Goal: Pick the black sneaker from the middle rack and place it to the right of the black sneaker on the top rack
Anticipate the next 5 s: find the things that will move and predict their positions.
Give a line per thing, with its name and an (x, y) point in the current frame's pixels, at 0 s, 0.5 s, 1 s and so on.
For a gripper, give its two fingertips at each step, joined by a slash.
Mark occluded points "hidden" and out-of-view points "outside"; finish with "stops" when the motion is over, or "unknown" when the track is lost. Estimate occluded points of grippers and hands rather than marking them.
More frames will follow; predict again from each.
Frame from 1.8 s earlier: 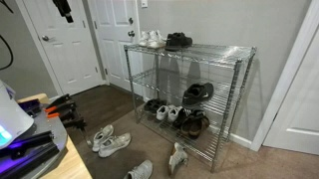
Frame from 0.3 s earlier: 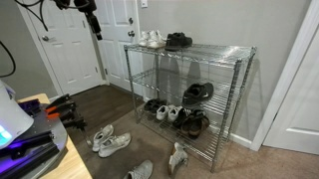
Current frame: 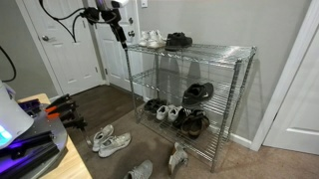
gripper: (124, 47)/(119, 41) (151, 59)/(143, 54) (170, 68)/(162, 65) (173, 67)/(165, 64) (173, 67)/(165, 64) (181, 78)/(173, 74) (191, 79)/(182, 76) (196, 89)/(187, 85) (192, 91)/(183, 87) (190, 93)/(182, 89) (192, 96)/(185, 92)

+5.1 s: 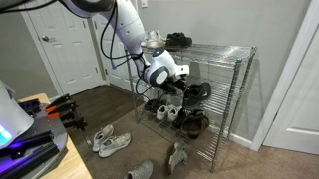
black Nike sneaker: (197, 95) (198, 94) (199, 94) (199, 93) (195, 92) (192, 91) (190, 82) (190, 69) (188, 56) (180, 43) (178, 34)
gripper: (191, 96)/(185, 92) (189, 95)/(187, 94) (189, 94)/(188, 94) (190, 90)/(189, 90) (186, 87)/(185, 87) (183, 90)/(182, 90) (179, 85)/(177, 85) (180, 68)/(179, 69) (177, 56)/(176, 57) (169, 43)/(168, 44) (168, 33)/(168, 34)

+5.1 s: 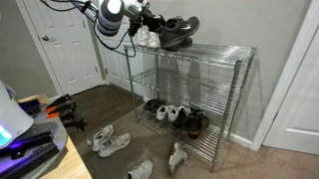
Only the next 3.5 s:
black Nike sneaker: (178, 33) (185, 33) (192, 34) (195, 37) (193, 43) stops
gripper: (168, 33)/(168, 33) (171, 32)/(170, 32) (182, 26)/(181, 27) (188, 37)/(187, 37) (188, 38)/(185, 40) (191, 29)/(183, 33) (191, 18)/(182, 24) (190, 18)/(180, 24)

